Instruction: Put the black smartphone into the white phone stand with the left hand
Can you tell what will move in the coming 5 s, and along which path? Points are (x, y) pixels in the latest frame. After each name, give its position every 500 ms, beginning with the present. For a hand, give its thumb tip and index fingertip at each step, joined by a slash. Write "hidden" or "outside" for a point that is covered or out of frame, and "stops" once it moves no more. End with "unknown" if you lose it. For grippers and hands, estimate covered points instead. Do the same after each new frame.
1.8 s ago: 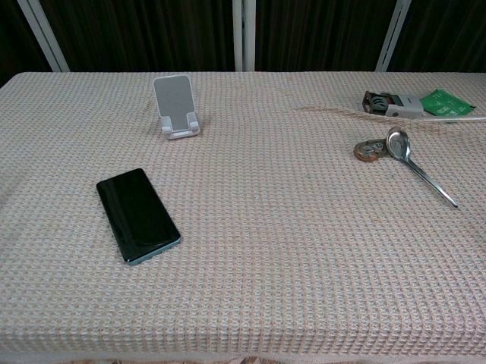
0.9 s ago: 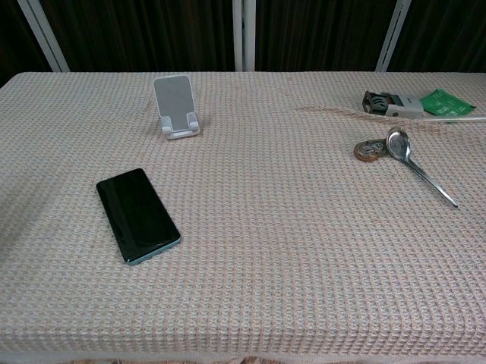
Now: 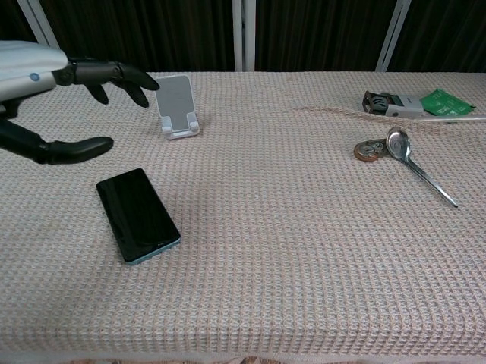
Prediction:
black smartphone: (137, 215) (137, 215) (137, 215) (136, 215) (120, 212) (99, 206) (89, 200) (85, 195) stops
left robot hand: (112, 142)/(158, 88) (179, 218)/(221, 169) (175, 236)/(217, 194) (169, 249)/(211, 212) (142, 248)/(186, 212) (108, 243)/(154, 206) (83, 233)/(131, 199) (64, 222)/(109, 188) (76, 208)/(97, 159) (94, 180)/(81, 150) (104, 181)/(76, 160)

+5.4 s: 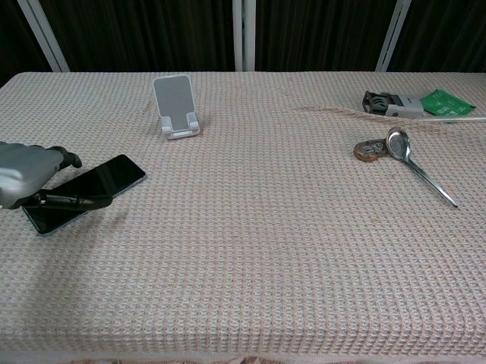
black smartphone: (84, 194) (84, 194) (83, 193) (82, 190) (79, 186) (75, 179) (77, 146) (96, 72) (147, 67) (182, 68) (184, 60)
left robot hand: (112, 199)/(80, 166) (104, 215)/(77, 171) (100, 212)/(77, 173) (91, 210)/(77, 172) (80, 207)/(79, 167) (70, 202)/(81, 160) (66, 169)/(83, 125) (70, 87)/(110, 48) (114, 53)/(166, 24) (147, 37)/(201, 15) (152, 29)/(203, 10)

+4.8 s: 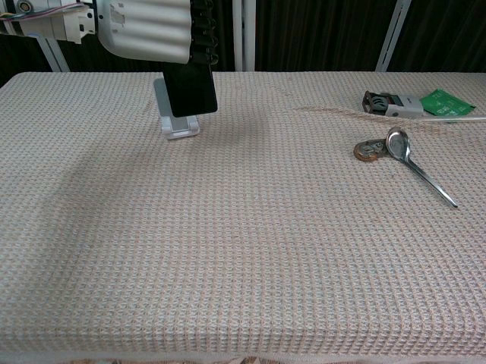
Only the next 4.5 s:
black smartphone: (187, 59) (181, 61) (179, 72) (176, 77) (174, 80) stops
left robot hand: (154, 29)/(207, 9) (148, 30)/(197, 12) (146, 40)/(197, 25) (145, 45)/(194, 31) (142, 49)/(191, 35) (141, 51)/(191, 37) (137, 54)/(195, 38) (136, 60)/(201, 33) (126, 82)/(193, 15) (53, 102)/(125, 2)

